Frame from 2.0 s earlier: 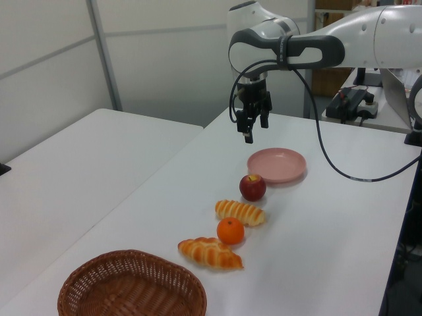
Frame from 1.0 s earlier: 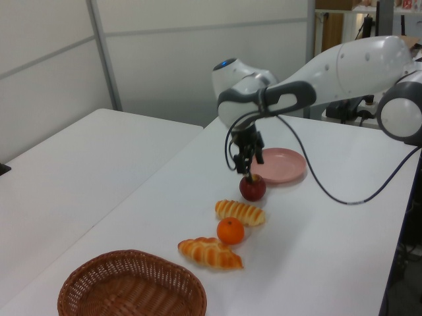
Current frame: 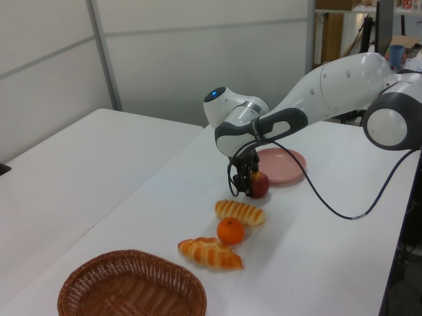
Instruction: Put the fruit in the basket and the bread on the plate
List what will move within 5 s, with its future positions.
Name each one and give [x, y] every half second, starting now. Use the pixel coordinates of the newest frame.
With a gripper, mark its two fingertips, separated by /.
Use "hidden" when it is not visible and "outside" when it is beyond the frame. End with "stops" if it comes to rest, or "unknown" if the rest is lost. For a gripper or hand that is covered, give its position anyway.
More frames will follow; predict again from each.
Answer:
red apple: [256, 185] [219, 190] [174, 223] [163, 276] [141, 278] [144, 300] [139, 309] [146, 294] [135, 301] [139, 299] [138, 299]
striped bread roll: [240, 213] [240, 213] [240, 213] [240, 213] [240, 213] [240, 213] [240, 213] [244, 211] [248, 203] [272, 159] [283, 158]
gripper: [258, 178]/[251, 195] [226, 170]/[216, 186] [155, 230]/[142, 255] [167, 262]/[157, 296] [171, 218]/[157, 247] [227, 180]/[216, 203] [239, 193]/[230, 215] [243, 202]/[237, 217] [244, 199]/[242, 203] [272, 154]/[269, 158] [282, 149]/[277, 156]

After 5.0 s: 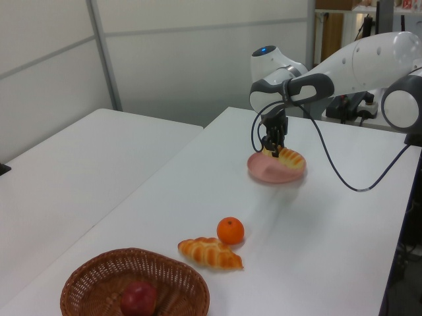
red apple: [138, 299] [138, 299] [138, 299] [138, 299] [138, 299] [138, 299] [138, 299] [138, 299] [148, 301] [144, 303] [151, 302]
striped bread roll: [284, 157] [272, 167] stops
orange: [231, 231] [231, 231] [231, 231] [231, 231] [231, 231] [231, 230] [228, 230] [193, 225] [192, 279] [192, 304] [191, 304]
brown wicker basket: [135, 294] [135, 294] [135, 294] [135, 294] [135, 294] [135, 294] [135, 294] [135, 294] [141, 293] stops
gripper: [282, 149]/[277, 155] [273, 144]/[262, 159] [252, 170]/[244, 187] [244, 202]/[239, 223] [240, 213]/[236, 236] [236, 216]/[231, 239] [233, 220]/[229, 240] [198, 214]/[192, 237] [195, 283]/[192, 314] [189, 267]/[184, 303] [205, 221]/[196, 249]

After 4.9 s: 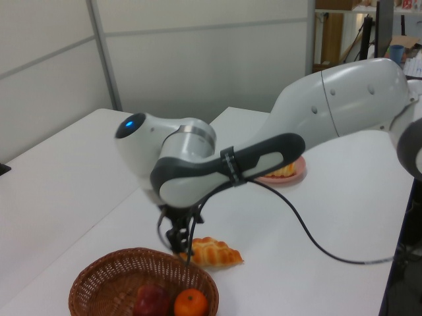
golden croissant: [208, 253] [208, 253] [208, 253] [208, 249] [232, 202] [263, 154] [279, 153] stops
gripper: [200, 224]/[191, 253] [216, 231]/[208, 258] [216, 236]/[210, 264] [215, 244]/[211, 258] [224, 197]/[221, 202] [271, 147]/[267, 150] [287, 152]/[283, 155] [285, 137]/[271, 145] [268, 115]/[250, 128] [252, 126]/[236, 140] [245, 136]/[229, 151]

